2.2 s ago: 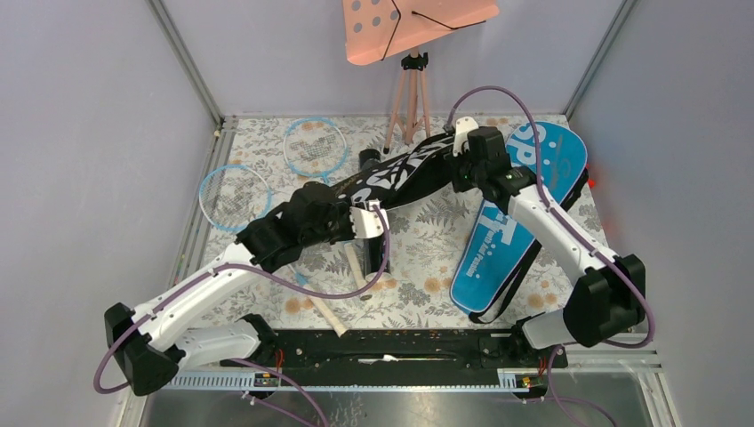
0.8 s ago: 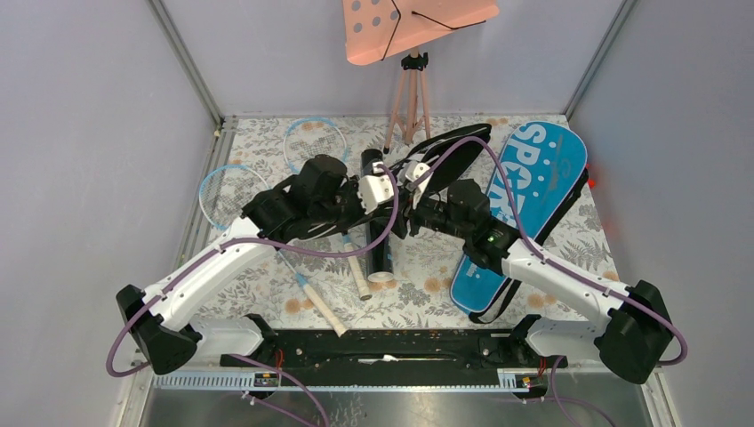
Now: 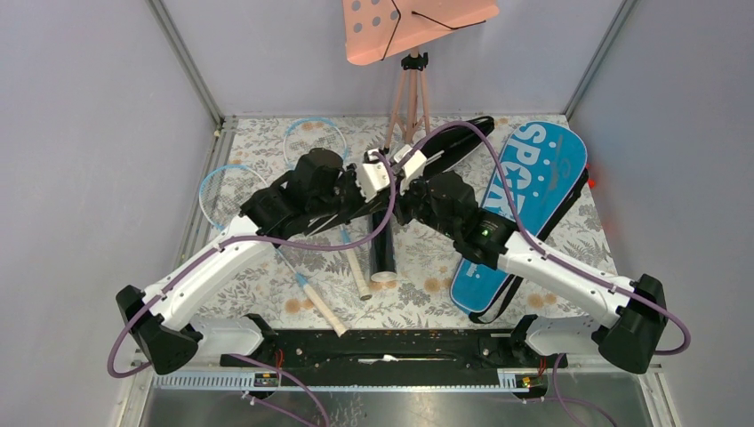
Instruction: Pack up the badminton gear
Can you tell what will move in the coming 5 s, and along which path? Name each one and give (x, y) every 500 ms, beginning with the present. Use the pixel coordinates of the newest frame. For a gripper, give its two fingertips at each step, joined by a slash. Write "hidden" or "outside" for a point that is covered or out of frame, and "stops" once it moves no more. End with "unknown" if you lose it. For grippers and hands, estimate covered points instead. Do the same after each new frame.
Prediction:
black racket bag: (398, 177) (402, 179) (396, 187) (388, 198) (386, 215) (383, 216) (379, 217) (379, 218) (378, 221) (371, 236) (379, 244)
robot's left gripper: (372, 198)/(373, 200) (378, 206)/(378, 208) (378, 209)/(378, 212) (359, 219)/(360, 222) (332, 247)/(333, 250) (340, 243)/(340, 246) (338, 246)/(337, 249) (336, 250)/(336, 253) (336, 236)/(330, 267) (357, 217)/(352, 260) (425, 209)/(439, 246)
robot's right gripper: (382, 192)/(382, 192) (392, 201)/(392, 201) (407, 199)/(407, 199) (464, 176)/(464, 176) (534, 143)/(534, 143) (506, 171)/(508, 170) (463, 202)/(480, 206) (461, 199)/(464, 201) (465, 197)/(465, 197) (449, 197)/(449, 197) (456, 199)/(456, 199)

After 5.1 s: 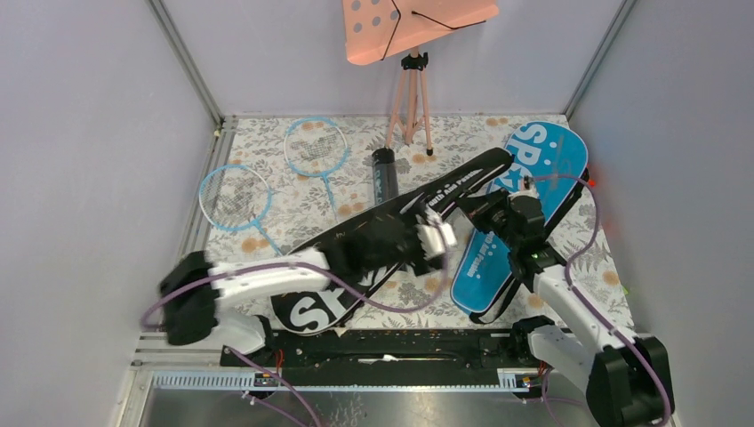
black racket bag: (379, 245) (376, 250) (354, 248) (348, 252) (347, 253) (344, 254) (340, 254) (336, 255) (332, 255) (332, 249) (351, 243)
robot's left gripper: (430, 216)/(444, 252) (428, 227)/(434, 231) (395, 231)/(396, 232) (392, 242)/(393, 243) (393, 246)/(394, 247) (391, 248)/(392, 249) (387, 247)/(388, 248) (385, 250)/(387, 251) (382, 249)/(383, 250) (375, 246)/(376, 247) (371, 244)/(372, 245)
robot's right gripper: (457, 200)/(457, 200) (460, 213)/(460, 213) (445, 219)/(458, 218) (434, 223)/(446, 214) (431, 232)/(443, 224) (428, 231)/(431, 229) (436, 226)/(436, 226) (418, 232)/(430, 224) (423, 226)/(423, 226) (479, 198)/(479, 198) (492, 182)/(497, 183)

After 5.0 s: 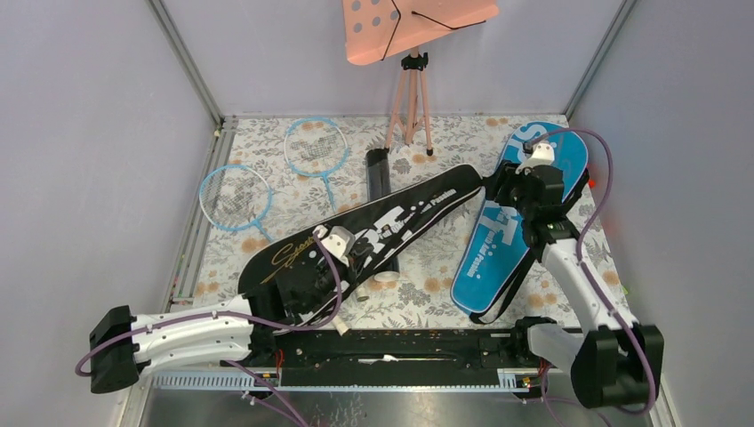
black racket bag: (352, 243) (345, 249) (346, 244) (348, 239) (356, 231) (442, 190) (517, 162) (504, 176) (476, 175) (470, 180) (471, 185)
black shuttlecock tube: (382, 213) (375, 215) (378, 214) (382, 213) (387, 212) (406, 212) (418, 211) (407, 212) (384, 211) (369, 210) (374, 210)
blue badminton racket: (273, 247) (273, 247) (278, 243) (282, 240) stops
robot's left gripper: (371, 245)/(372, 245) (296, 216)/(331, 206) (282, 245)/(309, 226) (294, 235)/(320, 220) (288, 224)/(316, 210) (233, 181)/(264, 163) (257, 197)/(288, 182) (275, 204)/(305, 191) (288, 210)/(317, 197) (297, 212)/(325, 200) (310, 216)/(336, 207)
robot's right gripper: (485, 179)/(502, 181) (400, 256)/(401, 220) (374, 297)/(347, 278) (335, 273)/(319, 252) (331, 245)/(330, 243) (387, 181)/(388, 179) (529, 131)/(532, 131) (519, 132)/(521, 133) (497, 138)/(498, 140) (515, 136)/(537, 156) (548, 189)/(569, 213)

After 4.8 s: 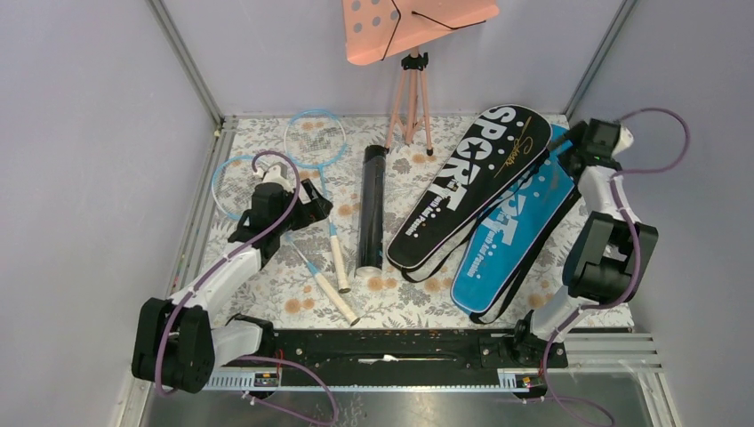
blue racket bag: (522, 215) (520, 216) (514, 212) (508, 209) (524, 210) (496, 207) (451, 219) (433, 238) (425, 244) (424, 248) (418, 252)
robot's left gripper: (303, 214)/(330, 204) (311, 214)/(337, 206) (311, 215)/(337, 207) (311, 215)/(337, 207) (311, 213)/(337, 205) (314, 212)/(338, 206) (327, 217)/(347, 211) (358, 202)/(380, 200) (369, 201)/(387, 198) (380, 206)/(381, 206) (382, 205)/(383, 205)
robot's right gripper: (551, 149)/(571, 173) (541, 205)/(561, 224) (520, 201)/(534, 218) (525, 210)/(525, 210) (556, 194)/(556, 194) (504, 182)/(504, 182) (425, 217)/(425, 217) (411, 235)/(411, 235) (404, 239)/(404, 239) (399, 250)/(423, 228) (404, 255)/(425, 230)

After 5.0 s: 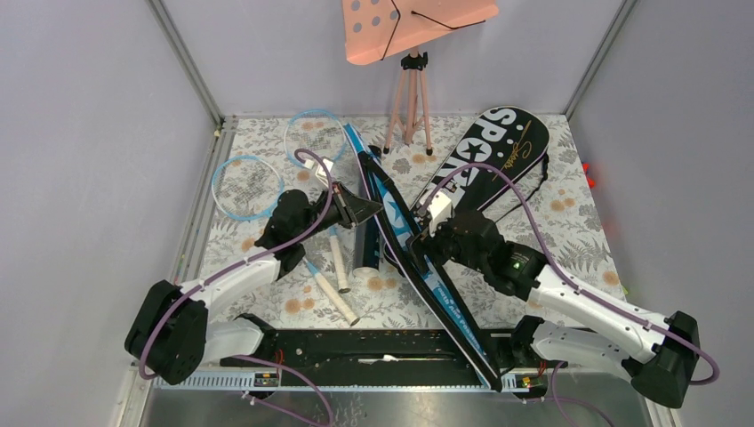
blue racket bag: (418, 251) (416, 257) (415, 261) (411, 262) (410, 264) (410, 265) (416, 266) (432, 264) stops
robot's left gripper: (382, 205)/(383, 205) (383, 206)/(383, 206) (378, 211)/(379, 211) (375, 210)/(376, 210) (371, 216)/(372, 216) (373, 220)/(373, 220) (361, 227)/(377, 230) (367, 247)/(384, 250) (382, 255)/(396, 258) (398, 257)/(405, 258) (403, 258)/(403, 259)
robot's right gripper: (404, 252)/(427, 228) (399, 267)/(417, 243) (385, 254)/(409, 231) (392, 233)/(402, 227) (404, 228)/(405, 227) (398, 224)/(398, 224) (412, 199)/(412, 199) (407, 200)/(407, 200) (410, 198)/(410, 198) (411, 199)/(411, 199) (422, 194)/(422, 194)

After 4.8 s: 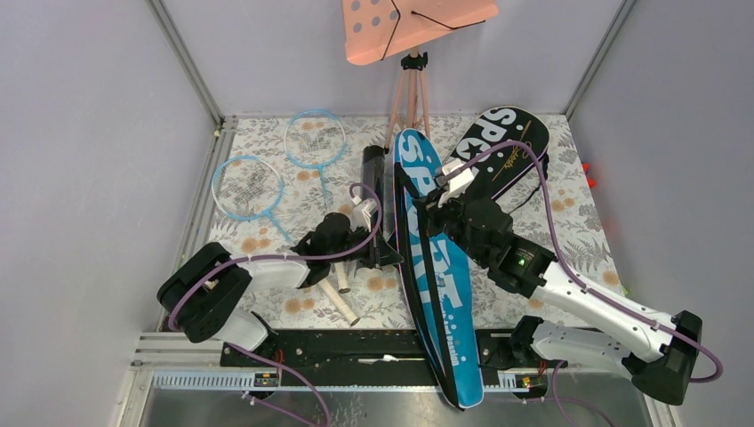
blue racket bag: (437, 265) (426, 266) (418, 269) (418, 269) (415, 270) (411, 259) (399, 249) stops
robot's left gripper: (403, 258)/(403, 258) (402, 257)/(402, 257) (395, 256)/(395, 256) (394, 256)/(394, 256) (390, 257)/(391, 257) (375, 246)/(376, 246) (363, 224)/(364, 224) (358, 214)/(359, 214) (356, 219)/(384, 220) (345, 213)/(373, 220) (304, 214)/(335, 202)
robot's right gripper: (414, 198)/(414, 198) (427, 200)/(439, 196) (397, 232)/(421, 214) (388, 237)/(412, 219) (382, 231)/(410, 213) (418, 217)/(445, 210) (441, 227)/(470, 224) (449, 238)/(465, 236) (443, 227)/(443, 227) (437, 220)/(437, 220) (438, 222)/(438, 222)

